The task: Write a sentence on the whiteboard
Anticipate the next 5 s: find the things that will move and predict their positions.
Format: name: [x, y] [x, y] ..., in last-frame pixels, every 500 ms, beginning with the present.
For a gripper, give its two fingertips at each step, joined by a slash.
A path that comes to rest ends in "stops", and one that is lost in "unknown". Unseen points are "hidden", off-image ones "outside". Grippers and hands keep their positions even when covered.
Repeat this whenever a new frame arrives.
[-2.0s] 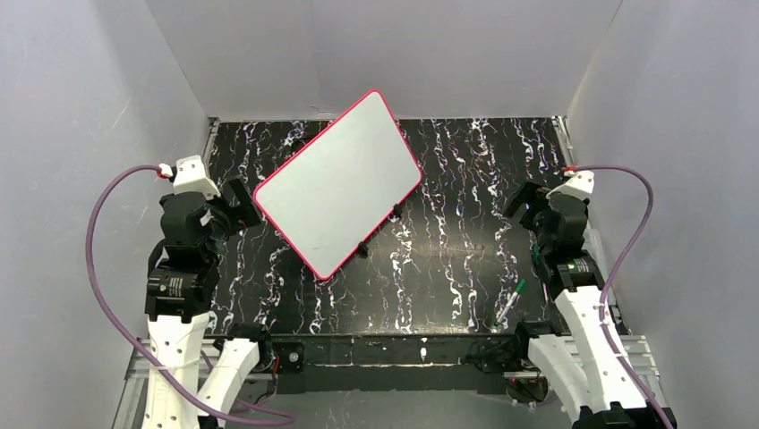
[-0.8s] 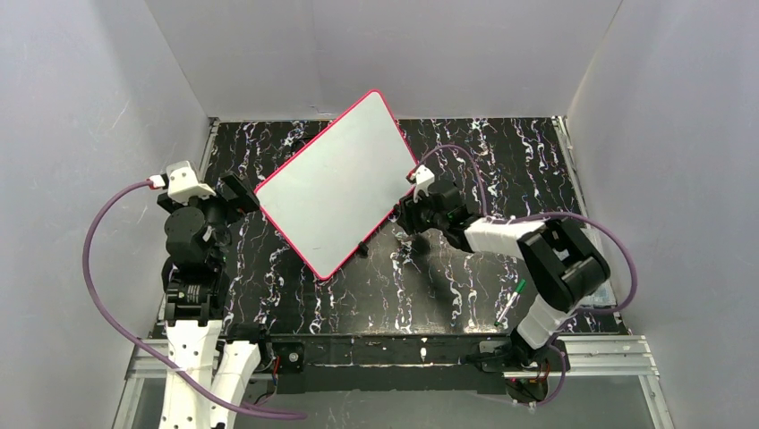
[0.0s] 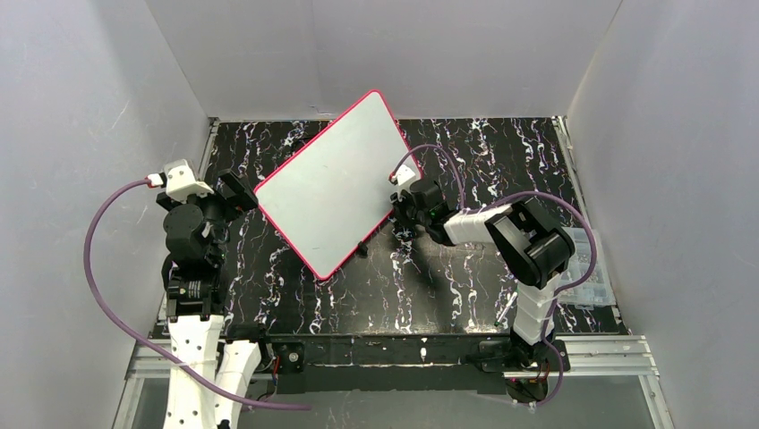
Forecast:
red-framed whiteboard: [342, 186] [351, 185] [384, 181] [402, 184] [408, 187] stops
robot's left gripper: [204, 188]/[243, 174] [204, 188]/[243, 174] [204, 188]/[243, 174] [205, 188]/[243, 174] [205, 188]/[243, 174] [205, 188]/[244, 173] [208, 187]/[247, 174] [228, 183]/[266, 176] [259, 186]/[294, 184] stops
robot's right gripper: [394, 212]/[397, 210] [402, 224]/[405, 223] [427, 231]/[431, 231] [439, 241]/[443, 241] [441, 246]/[449, 246] [446, 248]/[463, 249] [445, 252]/[461, 252] [473, 252]/[496, 260] [513, 261]/[538, 280] [509, 284]/[527, 299] [511, 285]/[515, 288]

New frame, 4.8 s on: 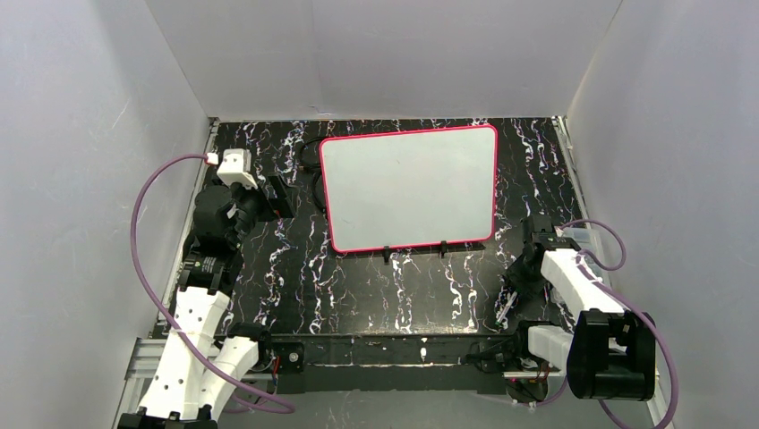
white marker pen: [510, 302] [503, 293] [481, 294] [459, 295] [444, 310] [428, 325] [417, 333] [415, 321] [408, 302] [401, 290] [401, 296]
green marker cap: hidden hidden hidden [453, 275] hidden hidden hidden hidden hidden [380, 295] [379, 302]
robot's left gripper: [262, 186]/[298, 186] [266, 187]/[301, 187] [278, 194]/[313, 202] [320, 218]/[345, 248] [367, 273]/[374, 311] [383, 304]/[380, 343] [390, 313]/[387, 342] [389, 325]/[389, 328] [373, 301]/[374, 304] stops
robot's right gripper: [509, 285]/[520, 295] [508, 281]/[510, 282] [477, 264]/[479, 265] [455, 282]/[457, 282] [428, 303]/[429, 304] [405, 315]/[407, 315] [394, 322]/[395, 322] [393, 323]/[395, 323] [397, 269]/[411, 271] [402, 279]/[410, 280] [400, 287]/[406, 288]

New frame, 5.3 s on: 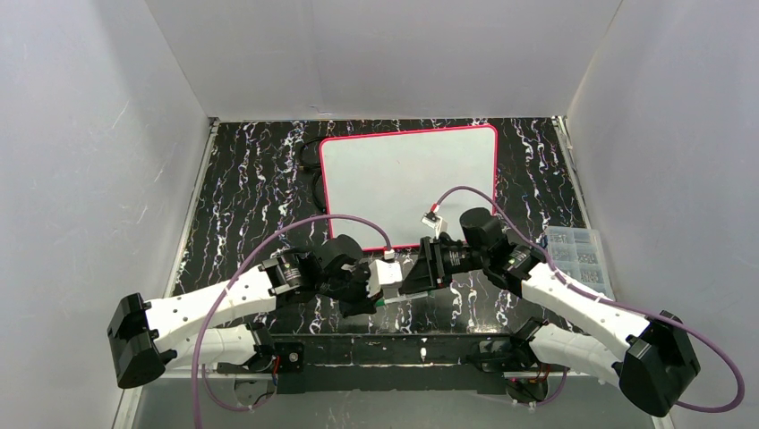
white marker pen: [402, 297] [401, 295] [400, 292] [400, 292] [400, 293] [402, 288] [406, 278] [417, 270] [431, 264] [439, 246] [437, 239]
green marker cap: [379, 303] [379, 301] [379, 297] [379, 297] [379, 298] [382, 294] [385, 284] [378, 277] [363, 273] hidden hidden
robot's left gripper: [375, 306]/[376, 309] [375, 305]/[376, 308] [377, 301]/[377, 304] [376, 302]/[377, 305] [377, 303]/[378, 307] [379, 301]/[379, 305] [385, 284]/[386, 287] [371, 283]/[372, 286] [361, 275]/[363, 278] [348, 289]/[351, 290] [351, 295]/[354, 296]
robot's right gripper: [398, 289]/[404, 290] [398, 291]/[404, 292] [400, 297]/[409, 299] [400, 292]/[402, 293] [399, 291]/[402, 292] [402, 290]/[403, 290] [408, 274]/[409, 274] [418, 271]/[419, 270] [435, 262]/[436, 261] [439, 244]/[441, 243] [437, 237]/[439, 237]

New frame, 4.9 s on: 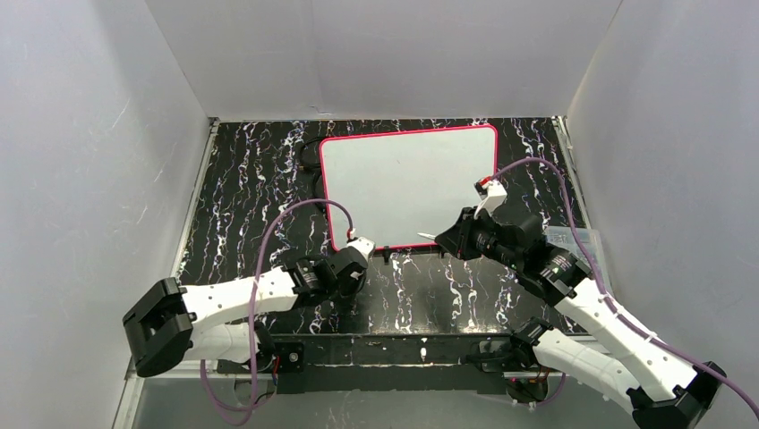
white marker pen: [438, 239] [437, 238] [436, 233] [427, 217] [406, 201] [392, 197] [394, 198] [389, 198] [372, 191] [357, 188] [350, 179]
robot's left gripper: [351, 294]/[353, 295] [348, 294]/[357, 299] [331, 257]/[363, 268] [299, 201]/[331, 205] [305, 175]/[325, 178] [320, 173]/[333, 176] [329, 169]/[333, 171] [331, 188]/[331, 189] [332, 196]/[332, 196] stops
robot's right gripper: [438, 237]/[439, 237] [436, 236]/[437, 236] [439, 233]/[440, 233] [428, 213]/[430, 213] [400, 201]/[401, 200] [391, 196]/[392, 195] [397, 198]/[398, 198] [394, 198]/[395, 197] [371, 193]/[373, 192] [356, 186]/[357, 185] [350, 178]/[352, 178]

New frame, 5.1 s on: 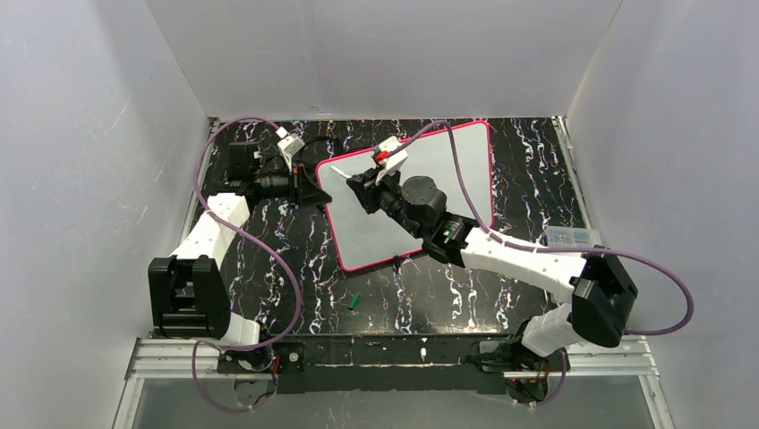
white marker pen: [349, 178] [350, 187] [353, 198] [355, 203] [358, 197] [357, 190] [356, 192] [354, 196] [356, 199] [363, 202] [366, 203]
robot's right gripper: [349, 178]/[351, 177] [348, 179]/[350, 178] [350, 188]/[352, 187] [356, 204]/[358, 203] [357, 195]/[359, 194] [356, 189]/[358, 188] [354, 188]/[356, 187] [352, 196]/[354, 195] [355, 198]/[356, 197] [362, 202]/[364, 201] [368, 202]/[369, 201]

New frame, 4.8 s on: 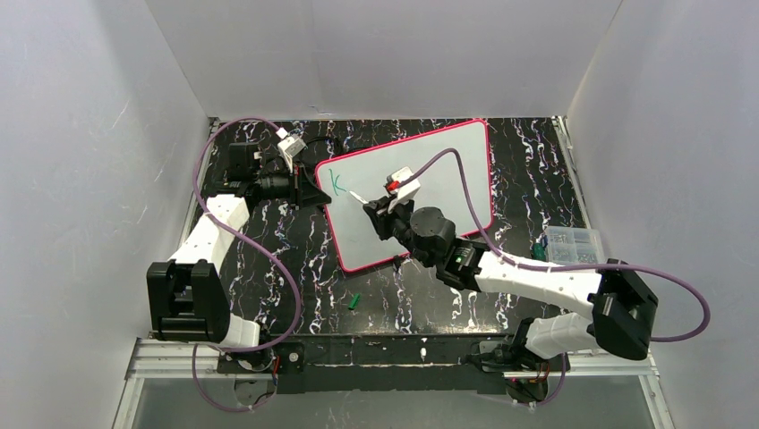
white marker pen: [366, 204] [365, 201] [363, 198] [363, 200] [363, 200] [362, 194] [361, 193] [363, 188] [364, 189] [366, 196] [367, 203]
robot's right gripper: [367, 203]/[368, 202] [364, 199]/[366, 198] [362, 194]/[363, 193] [363, 202]/[364, 201] [363, 199]/[365, 198] [360, 194]/[362, 193] [360, 193]/[361, 192] [362, 187]/[364, 186] [363, 189]/[365, 188] [365, 194]/[366, 193] [367, 202]/[368, 201]

